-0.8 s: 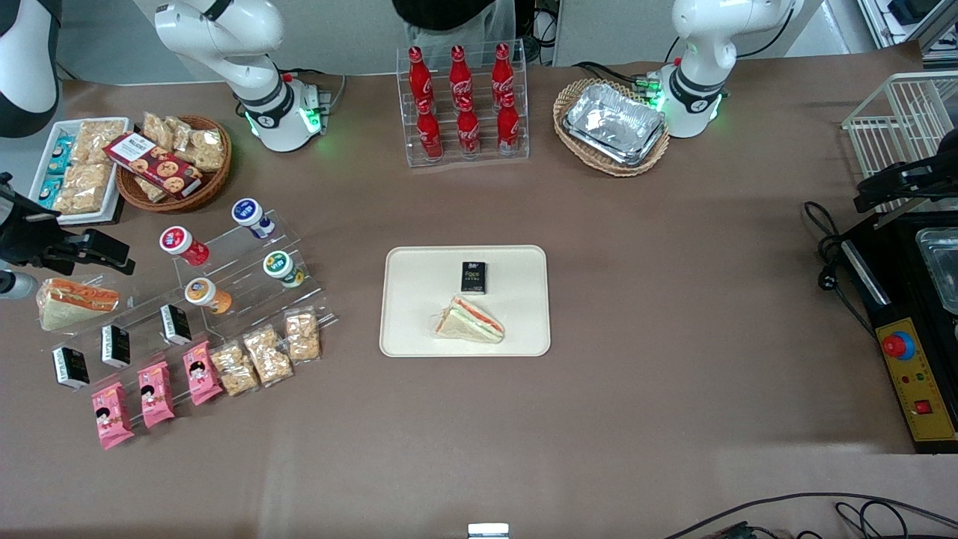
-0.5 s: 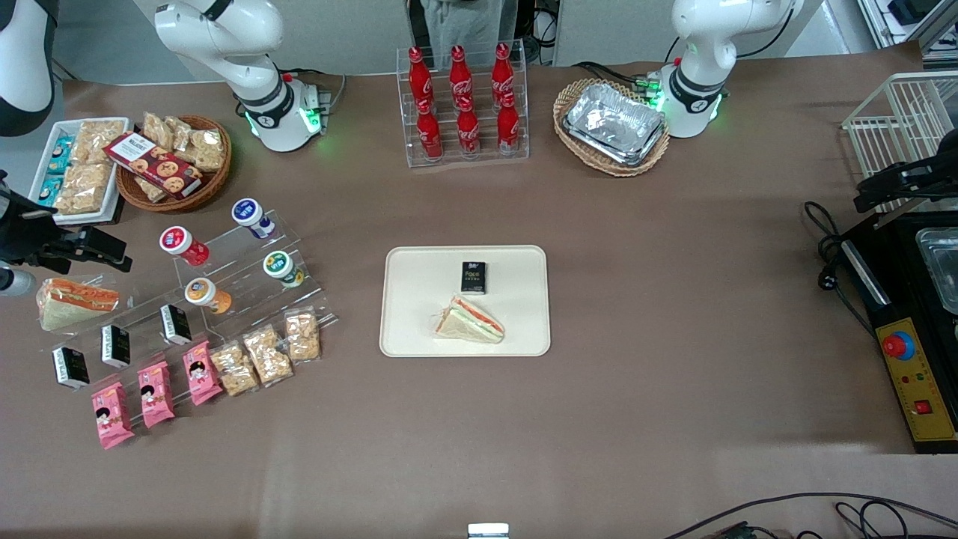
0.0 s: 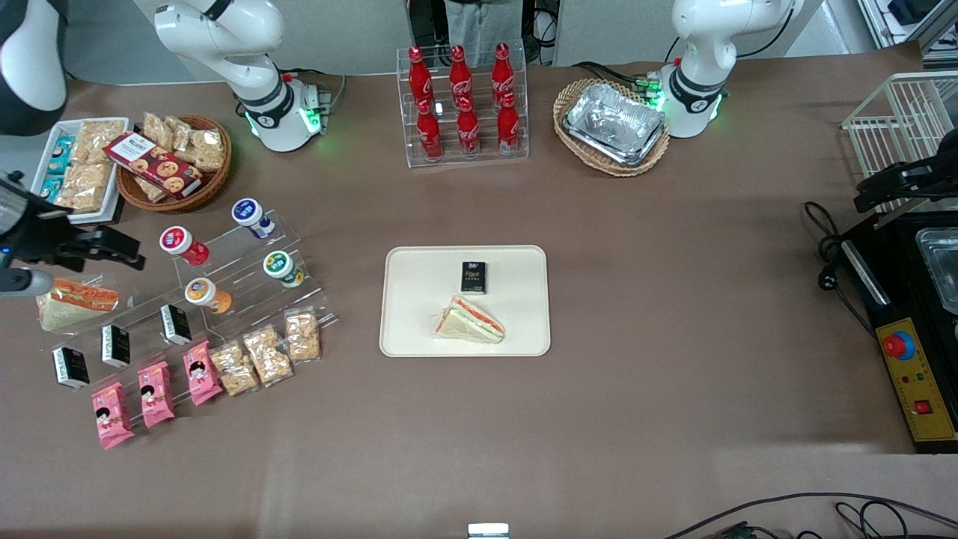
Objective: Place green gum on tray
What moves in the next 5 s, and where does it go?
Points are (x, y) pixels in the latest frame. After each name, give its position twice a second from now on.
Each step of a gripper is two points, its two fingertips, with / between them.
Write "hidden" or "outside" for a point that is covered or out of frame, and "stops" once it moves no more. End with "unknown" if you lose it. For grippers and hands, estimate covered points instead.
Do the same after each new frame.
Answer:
gripper: (85, 267)/(140, 265) (171, 225)/(223, 225) (203, 199)/(253, 198) (217, 233)/(263, 235) (242, 257)/(285, 260) (255, 261)/(295, 265) (261, 266)/(299, 270) (268, 269)/(297, 272) (270, 271)/(294, 273) (233, 252)/(262, 253) (276, 214)/(308, 213)

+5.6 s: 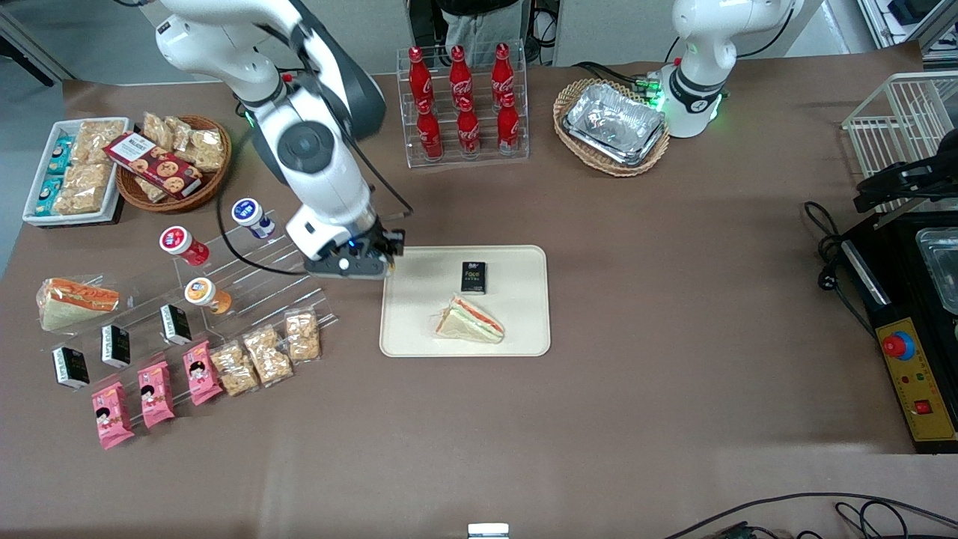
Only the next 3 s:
gripper: (364, 259)/(392, 259) (387, 283)/(411, 284) (398, 285)/(421, 286) (395, 282)/(433, 284) (352, 282)/(395, 285) (229, 279)/(276, 280) (114, 262)/(167, 262)

